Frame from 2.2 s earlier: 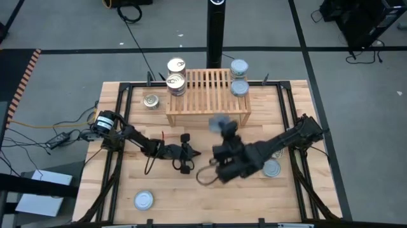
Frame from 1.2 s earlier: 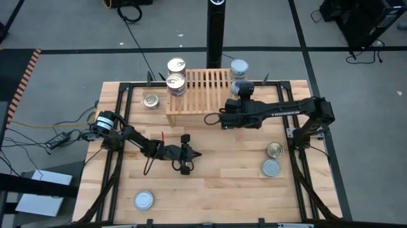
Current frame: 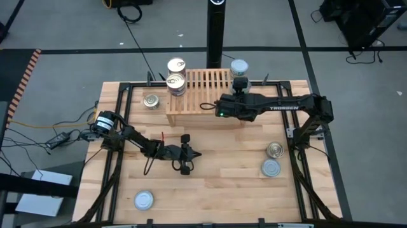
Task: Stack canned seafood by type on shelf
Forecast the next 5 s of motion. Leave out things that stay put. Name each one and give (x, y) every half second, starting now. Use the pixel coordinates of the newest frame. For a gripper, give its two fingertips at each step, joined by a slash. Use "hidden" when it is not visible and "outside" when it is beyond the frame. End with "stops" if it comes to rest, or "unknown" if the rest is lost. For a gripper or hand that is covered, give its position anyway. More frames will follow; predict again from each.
robot's right gripper: (237, 92)/(238, 82) (233, 93)/(235, 82) (233, 90)/(236, 79) (229, 91)/(233, 80) (227, 92)/(232, 81) (225, 93)/(229, 81) (222, 98)/(222, 97) (225, 99)/(225, 99) (230, 95)/(230, 95) stops

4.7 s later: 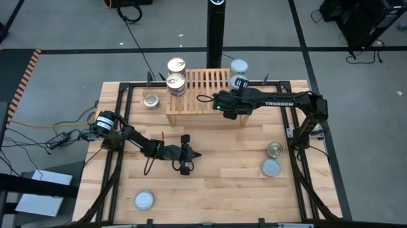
pull-tab can with blue label: (275, 151) (275, 151) (275, 151) (275, 151) (275, 151) (275, 151) (275, 151) (275, 151) hidden hidden (228, 161)
robot's right gripper: (233, 95)/(233, 94) (234, 95)/(234, 94) (235, 94)/(235, 94) (236, 94)/(236, 94) (234, 104)/(234, 103) (234, 137)/(234, 136) (238, 171)/(238, 171) (268, 167)/(268, 167) (275, 152)/(275, 152) (253, 156)/(253, 156) (234, 160)/(234, 159)

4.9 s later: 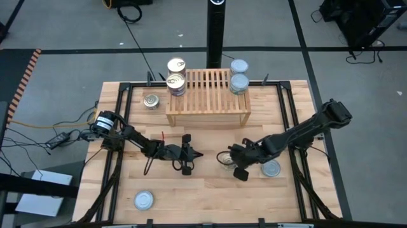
pull-tab can with blue label: (228, 161) (228, 162) (221, 161) (216, 162) (213, 162) stops
robot's left gripper: (203, 155)/(203, 155) (204, 154)/(204, 155) (210, 157)/(210, 161) (211, 155)/(212, 160) (206, 151)/(208, 155) (205, 148)/(207, 153) (206, 151)/(208, 155) stops
robot's right gripper: (234, 163)/(234, 162) (239, 162)/(239, 162) (229, 164)/(229, 164) (222, 162)/(222, 162) (219, 163)/(219, 162) (219, 160)/(219, 160) (218, 158)/(218, 158) stops

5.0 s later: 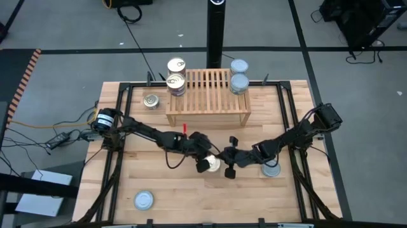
pull-tab can with blue label: (212, 163) (211, 153) (209, 151) (210, 156) (211, 159) (211, 161) (209, 164) (208, 164) hidden hidden (195, 161)
robot's left gripper: (211, 154)/(211, 154) (211, 144)/(211, 144) (210, 147)/(210, 147) (211, 152)/(211, 152) (212, 156)/(212, 156) (213, 156)/(213, 156) (211, 155)/(211, 155) (210, 155)/(210, 155) (210, 151)/(210, 152) (199, 146)/(199, 146) (191, 149)/(191, 149)
robot's right gripper: (216, 157)/(216, 157) (218, 158)/(218, 158) (219, 158)/(219, 157) (219, 157)/(219, 156) (219, 148)/(219, 148) (216, 152)/(216, 152) (209, 158)/(209, 158) (208, 157)/(208, 157) (207, 157)/(207, 156) (207, 157)/(207, 157) (206, 172)/(206, 172)

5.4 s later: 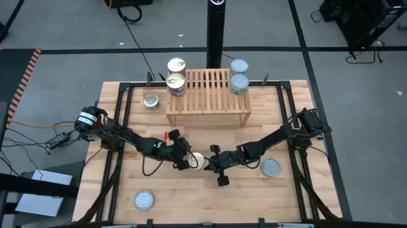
pull-tab can with blue label: (195, 161) (195, 161) (195, 160) (195, 158) (195, 156) (198, 162) (202, 168) (205, 174) (203, 169) (200, 165) (198, 161)
robot's left gripper: (191, 147)/(191, 147) (190, 149)/(190, 149) (189, 147)/(189, 147) (195, 151)/(195, 151) (194, 152)/(194, 152) (194, 155)/(194, 155) (194, 154)/(194, 154) (194, 154)/(194, 154) (195, 149)/(195, 149) (195, 146)/(195, 146) (195, 145)/(195, 145)
robot's right gripper: (205, 170)/(205, 170) (205, 168)/(205, 168) (202, 170)/(202, 170) (199, 166)/(199, 165) (198, 158)/(198, 158) (200, 156)/(200, 156) (206, 159)/(206, 158) (212, 173)/(213, 169) (206, 178)/(212, 166) (202, 170)/(209, 159) (198, 168)/(205, 156)

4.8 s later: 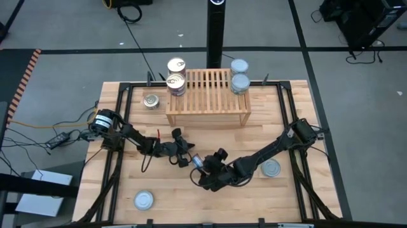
pull-tab can with blue label: (198, 162) (196, 158) (196, 157) (195, 155) (195, 155) (196, 154) (198, 133) (197, 101) (196, 86) stops
robot's left gripper: (195, 145)/(195, 145) (195, 145)/(195, 145) (195, 145)/(195, 145) (195, 145)/(195, 145) (195, 145)/(195, 145) (193, 147)/(193, 147) (186, 160)/(186, 160) (184, 166)/(184, 166) stops
robot's right gripper: (198, 169)/(205, 158) (196, 166)/(204, 155) (195, 165)/(202, 154) (196, 164)/(203, 155) (197, 162)/(201, 155) (199, 163)/(202, 155) (201, 144)/(202, 136) (202, 106)/(200, 100) (201, 92)/(200, 85) (200, 94)/(198, 83) (198, 94)/(197, 85)

